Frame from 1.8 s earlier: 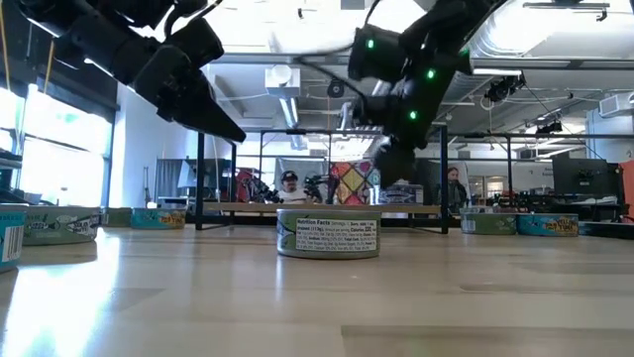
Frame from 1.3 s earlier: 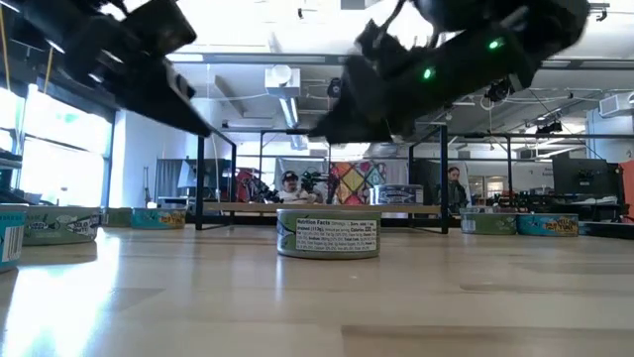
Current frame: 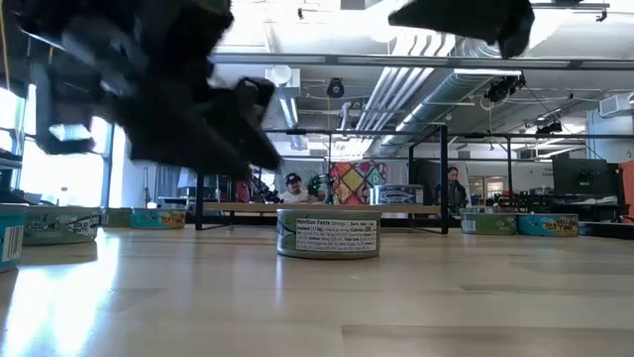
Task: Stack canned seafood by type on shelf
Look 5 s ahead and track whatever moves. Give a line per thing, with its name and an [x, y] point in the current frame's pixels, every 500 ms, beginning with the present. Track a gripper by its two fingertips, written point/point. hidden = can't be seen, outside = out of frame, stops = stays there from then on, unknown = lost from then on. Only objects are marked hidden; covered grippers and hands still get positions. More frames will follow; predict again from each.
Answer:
green tuna can: [328, 233] [337, 234] [342, 233] [282, 220] [272, 188] [263, 165] [255, 178] [254, 194] stops
robot's left gripper: [282, 171]/[255, 181] [333, 222]/[314, 243] [313, 245]/[312, 246] [283, 192]/[283, 193] [285, 125]/[285, 125] [279, 153]/[279, 153] [267, 162]/[267, 162] [266, 186]/[266, 186] [266, 178]/[270, 182] [289, 101]/[293, 100] [218, 78]/[217, 78]
robot's right gripper: outside/[388, 19] [367, 77]/[390, 90] [361, 126]/[383, 134] [359, 138]/[381, 139] [361, 142]/[383, 142] [355, 147]/[378, 145] [351, 153]/[374, 152] [351, 153]/[374, 152] [351, 152]/[374, 152] [376, 88]/[388, 100] [391, 138]/[401, 139]

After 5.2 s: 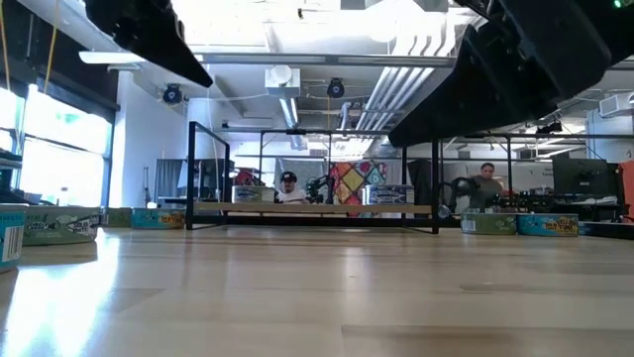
teal tuna can: [6, 239] [6, 239] [8, 240] [13, 241] [36, 240] [131, 235] [227, 231] [266, 229] [265, 229] [263, 229] [269, 228]
robot's left gripper: [212, 84]/[212, 84] [213, 111]/[212, 113] outside outside [92, 210]/[77, 209] [212, 131]/[205, 129] [218, 176]/[213, 178] [209, 164]/[200, 161] [207, 232]/[202, 235] [233, 178]/[225, 180] [272, 222]/[264, 232]
robot's right gripper: [392, 140]/[401, 139] [379, 147]/[393, 145] [377, 144]/[392, 145] [365, 147]/[384, 144] [403, 149]/[414, 144] [392, 140]/[412, 141] [370, 166]/[394, 165] [327, 240]/[351, 230] [310, 253]/[330, 246] [339, 255]/[360, 245] [333, 246]/[355, 238]

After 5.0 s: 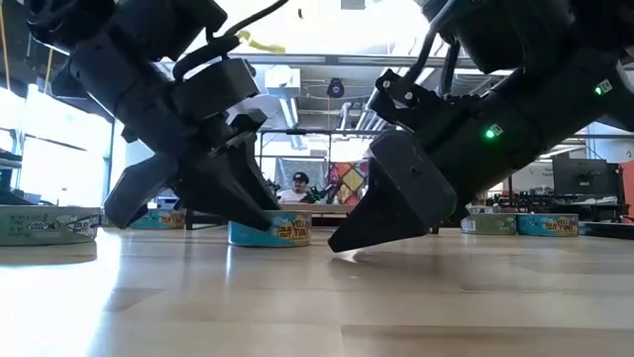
teal tuna can: [269, 228] [266, 217] [271, 210] [269, 205] [265, 200] [263, 199] [261, 199] [280, 146] [288, 94] [286, 88] [282, 155]
robot's left gripper: [272, 222]/[264, 232] [257, 191]/[257, 191] [256, 181]/[256, 181] [262, 170]/[262, 170] [291, 121]/[275, 130] [272, 170]/[253, 186] [258, 185]/[248, 193] [275, 138]/[267, 137] [288, 72]/[279, 66] [287, 73]/[273, 68] [299, 102]/[283, 103]
robot's right gripper: [333, 246]/[355, 238] [297, 219]/[305, 206] [288, 197]/[286, 157] [287, 222]/[289, 200] [277, 214]/[286, 205] [272, 209]/[281, 200] [299, 205]/[308, 193] [345, 217]/[358, 207] [271, 102]/[294, 99] [288, 106]/[300, 101] [292, 182]/[300, 175]

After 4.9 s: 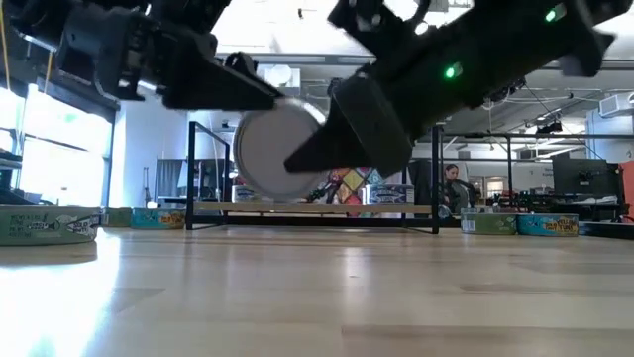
teal tuna can: [282, 150] [280, 175] [277, 182] [272, 179] [263, 190] [303, 149] [311, 173] [307, 186] [307, 193] stops
robot's left gripper: [295, 102]/[278, 101] [289, 128]/[271, 135] [280, 149]/[263, 159] [287, 143]/[275, 146] [269, 165]/[259, 171] [314, 113]/[313, 123] [316, 162]/[314, 172] [312, 171]/[309, 185] [310, 172]/[305, 190] [309, 172]/[307, 181] [304, 170]/[302, 178]
robot's right gripper: [290, 168]/[299, 161] [290, 187]/[297, 180] [282, 188]/[291, 183] [279, 186]/[287, 182] [313, 182]/[328, 176] [388, 156]/[403, 148] [390, 156]/[405, 146] [391, 157]/[406, 148] [389, 158]/[404, 149] stops

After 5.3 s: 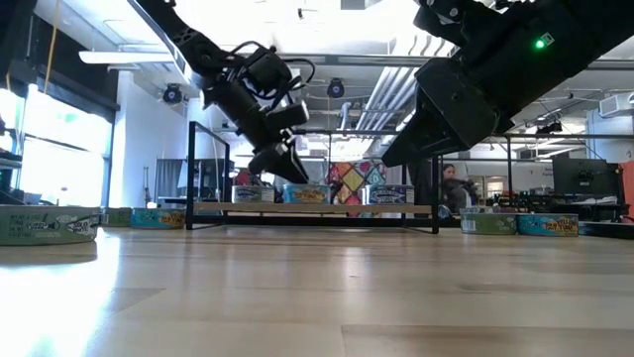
robot's left gripper: [305, 180]/[304, 184] [306, 179]/[306, 179] [306, 174]/[306, 174] [315, 190]/[315, 190] [321, 188]/[321, 188] [310, 168]/[310, 168] [311, 189]/[311, 189] [321, 184]/[321, 184] [304, 122]/[304, 122] [209, 58]/[209, 58] [122, 132]/[122, 132]
robot's right gripper: [385, 160]/[402, 151] [383, 161]/[400, 152] [378, 166]/[395, 158] [373, 171]/[391, 163] [374, 171]/[392, 164] [373, 171]/[391, 164] [374, 171]/[392, 164] [374, 171]/[392, 164] [365, 183]/[386, 178] [317, 170]/[335, 166] [286, 145]/[307, 145]

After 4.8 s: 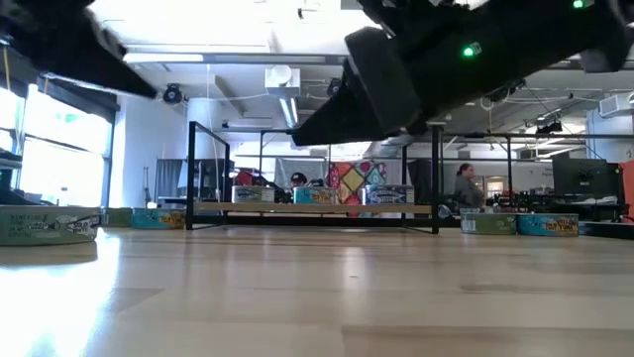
green tuna can: [48, 225] [48, 225] [48, 225] [48, 225] [48, 225] [65, 226] [100, 228] [158, 222] [193, 230] stops
robot's left gripper: [157, 94]/[157, 94] [42, 136]/[42, 136] [75, 129]/[75, 129] [97, 130]/[83, 126] [65, 178]/[31, 183] [51, 219]/[38, 225] [72, 212]/[72, 212] [167, 174]/[167, 174] [157, 193]/[144, 194] [132, 156]/[128, 157] [195, 136]/[192, 135]
robot's right gripper: [295, 141]/[315, 138] [268, 144]/[287, 151] [364, 77]/[376, 89] [491, 54]/[484, 76] [475, 89]/[479, 98] [456, 121]/[465, 126] [402, 107]/[412, 114] [371, 161]/[382, 161] [378, 155]/[388, 156] [437, 147]/[437, 153] outside

